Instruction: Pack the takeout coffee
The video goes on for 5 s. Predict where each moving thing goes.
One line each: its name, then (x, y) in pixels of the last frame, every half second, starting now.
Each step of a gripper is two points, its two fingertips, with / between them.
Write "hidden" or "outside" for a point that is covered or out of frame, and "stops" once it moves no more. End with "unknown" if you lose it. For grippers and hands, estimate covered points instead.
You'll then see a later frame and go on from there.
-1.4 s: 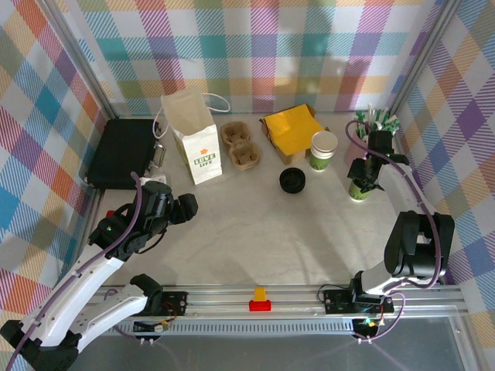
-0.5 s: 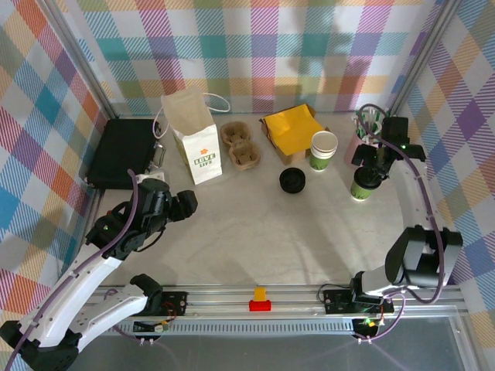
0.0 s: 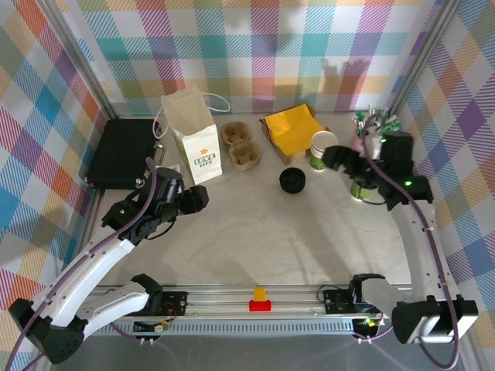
brown pulp cup carrier: (241, 145) (241, 145) (241, 145) (241, 145) (241, 145) (241, 145) (241, 145) (241, 145) (241, 145) (243, 146) (248, 153)
brown pulp cup carrier stack: (241, 147) (241, 147) (241, 147) (241, 147) (241, 147) (241, 147) (241, 147) (241, 147) (241, 147) (243, 148) (248, 155)
robot's left gripper: (183, 197)/(202, 193) (228, 184)/(244, 182) (248, 164)/(263, 162) (231, 155)/(247, 151) (221, 158)/(237, 153) (229, 162)/(243, 159) (232, 161)/(243, 158) (229, 162)/(241, 159) (231, 162)/(238, 160) (232, 165)/(236, 164) (228, 172)/(234, 171)
robot's right gripper: (324, 155)/(343, 163) (281, 199)/(300, 203) (281, 203)/(300, 207) (282, 197)/(300, 202) (282, 197)/(300, 202) (282, 198)/(300, 202) (282, 198)/(299, 202) (281, 198)/(299, 202) (281, 198)/(299, 202) (281, 198)/(299, 203) (276, 187)/(293, 192)

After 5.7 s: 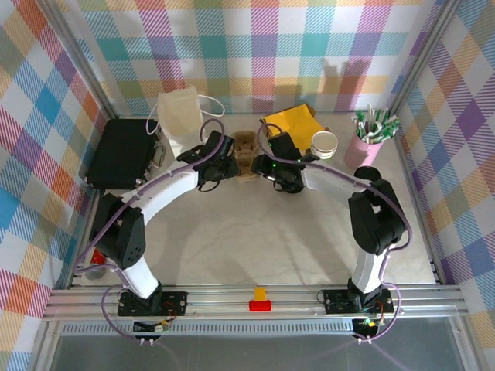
brown pulp cup carrier: (246, 155) (244, 155) (244, 154) (244, 154) (244, 153) (244, 153) (244, 152) (244, 151) (243, 148) (242, 137) (252, 136)
robot's left gripper: (221, 170)/(232, 167) (219, 171)/(230, 168) (219, 171)/(229, 168) (218, 172)/(229, 169) (218, 172)/(229, 169) (218, 173)/(229, 170) (218, 173)/(228, 170) (215, 171)/(226, 168) (205, 164)/(217, 160) (199, 165)/(211, 161) (201, 166)/(215, 162)
robot's right gripper: (254, 168)/(266, 173) (253, 168)/(262, 172) (253, 168)/(260, 170) (254, 168)/(262, 171) (254, 167)/(260, 169) (253, 166)/(259, 168) (254, 167)/(257, 168) (254, 163)/(254, 163) (252, 161)/(253, 161) (252, 149)/(253, 149) (266, 142)/(267, 142)

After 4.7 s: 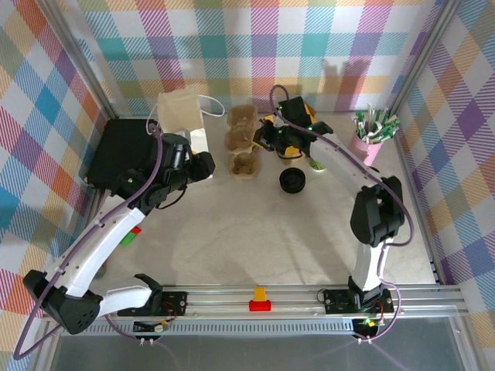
brown pulp cup carrier: (241, 130) (258, 141) (268, 164) (270, 165) (261, 168) (250, 191) (249, 192) (248, 193) (249, 196) (259, 205) (264, 210)
robot's left gripper: (196, 164)/(209, 160) (212, 168)/(226, 164) (240, 180)/(248, 177) (255, 183)/(256, 183) (244, 185)/(244, 185) (233, 200)/(233, 200) (233, 200)/(233, 200) (233, 200)/(233, 200) (225, 194)/(235, 196) (166, 146)/(184, 141) (151, 133)/(168, 126)
robot's right gripper: (254, 141)/(254, 141) (275, 160)/(275, 160) (283, 187)/(283, 187) (284, 190)/(285, 191) (291, 175)/(301, 173) (251, 198)/(263, 182) (246, 196)/(255, 178) (244, 196)/(252, 181) (249, 196)/(254, 186) (259, 206)/(264, 196) (262, 209)/(267, 199)

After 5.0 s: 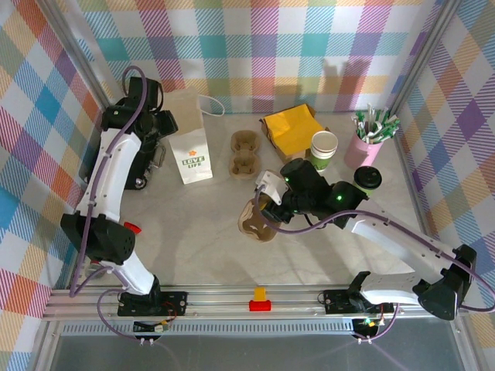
white paper bag: (186, 135) (186, 135) (187, 138) (189, 158) (213, 181) (235, 206) (239, 210) stops
brown pulp cup carrier: (264, 210) (268, 216) (272, 218) (275, 219) (280, 217) (279, 211) (262, 198) (250, 196) (245, 198) (243, 199) (242, 202)
robot's left gripper: (151, 133)/(168, 126) (158, 132)/(168, 129) (166, 134)/(166, 133) (165, 156)/(165, 156) (184, 182)/(184, 182) (205, 198)/(209, 198) (201, 191)/(211, 192) (206, 199)/(216, 200) (212, 199)/(216, 200) stops
robot's right gripper: (262, 209)/(267, 199) (266, 213)/(272, 203) (271, 215)/(276, 204) (273, 215)/(279, 204) (277, 212)/(283, 201) (275, 205)/(281, 193) (260, 193)/(266, 181) (246, 194)/(252, 184) (241, 199)/(246, 189) (241, 199)/(246, 190) (242, 202)/(247, 193)

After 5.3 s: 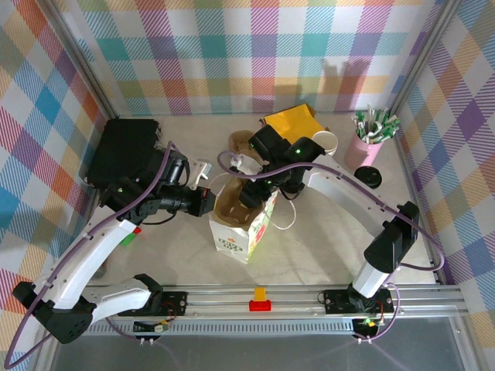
brown pulp cup carrier: (241, 203) (243, 208) (245, 213) stops
robot's left gripper: (215, 202)/(215, 202) (216, 201)/(216, 201) (216, 201)/(216, 201) (209, 197)/(209, 197) (209, 196)/(209, 196) (209, 196)/(209, 196) (211, 197)/(211, 197) (210, 197)/(210, 197) (210, 197)/(210, 197) (208, 196)/(209, 196) (199, 176)/(211, 178)
robot's right gripper: (243, 202)/(248, 193) (246, 210)/(250, 201) (246, 212)/(251, 201) (249, 215)/(254, 205) (246, 213)/(253, 204) (246, 220)/(253, 211) (246, 221)/(255, 212) (242, 223)/(254, 211) (238, 215)/(254, 198) (237, 193)/(262, 176) (268, 190)/(292, 196)

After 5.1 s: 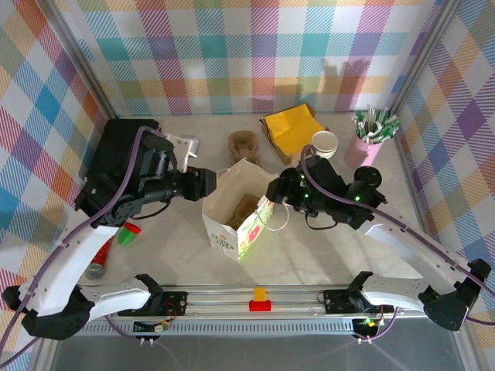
robot's left gripper: (204, 176)/(216, 178) (231, 191)/(239, 194) (239, 199)/(245, 201) (240, 213)/(243, 215) (242, 220)/(243, 221) (240, 227)/(241, 227) (238, 234)/(238, 234) (237, 238)/(237, 238) (238, 237)/(238, 237) (247, 219)/(248, 219) (250, 210)/(251, 211)
robot's right gripper: (270, 193)/(293, 201) (269, 192)/(290, 203) (266, 196)/(284, 205) (267, 195)/(283, 204) (269, 195)/(283, 202) (270, 196)/(283, 202) (271, 196)/(281, 201) (272, 195)/(280, 198) stops

